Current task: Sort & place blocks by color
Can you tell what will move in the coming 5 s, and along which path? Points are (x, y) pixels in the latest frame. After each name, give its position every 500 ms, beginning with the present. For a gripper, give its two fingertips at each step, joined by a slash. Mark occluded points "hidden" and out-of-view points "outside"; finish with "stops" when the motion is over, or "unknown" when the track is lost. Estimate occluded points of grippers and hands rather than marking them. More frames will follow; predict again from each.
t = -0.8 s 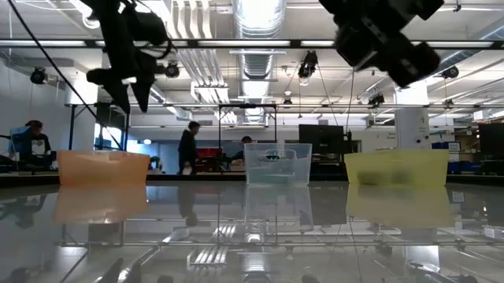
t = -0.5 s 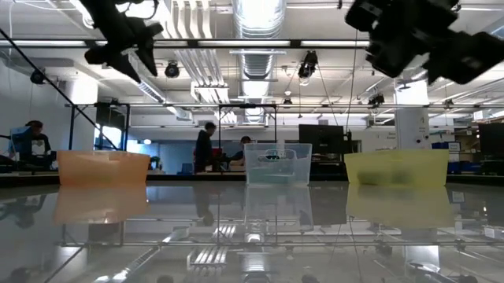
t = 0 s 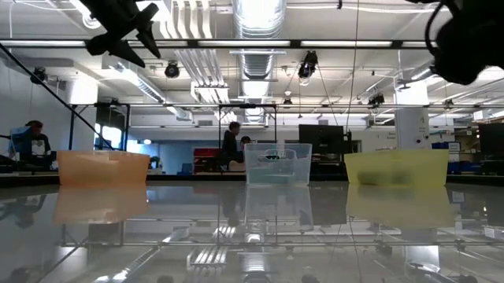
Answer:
light blue block: hidden hidden hidden hidden (354, 123) (281, 122) (268, 150) (259, 175) stops
robot's left gripper: (145, 65)/(158, 57) (152, 62)/(165, 53) (169, 40)/(179, 26) (194, 15)/outside outside outside outside outside outside outside outside
robot's right gripper: outside outside outside outside (333, 114)/(342, 121) (269, 118)/(275, 123) (262, 141)/(267, 145) (259, 133)/(270, 143) (262, 63)/(268, 77) (305, 22)/(304, 38) (361, 16)/(355, 28)

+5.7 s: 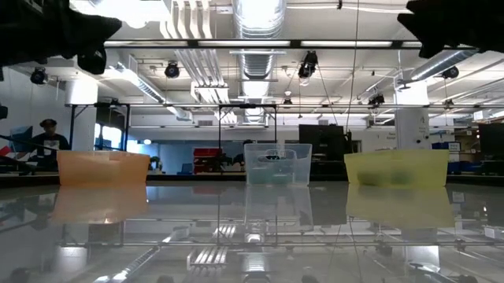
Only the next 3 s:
robot's right gripper: (398, 20)/(390, 30) (392, 40)/(386, 49) (390, 44)/(383, 57) stops

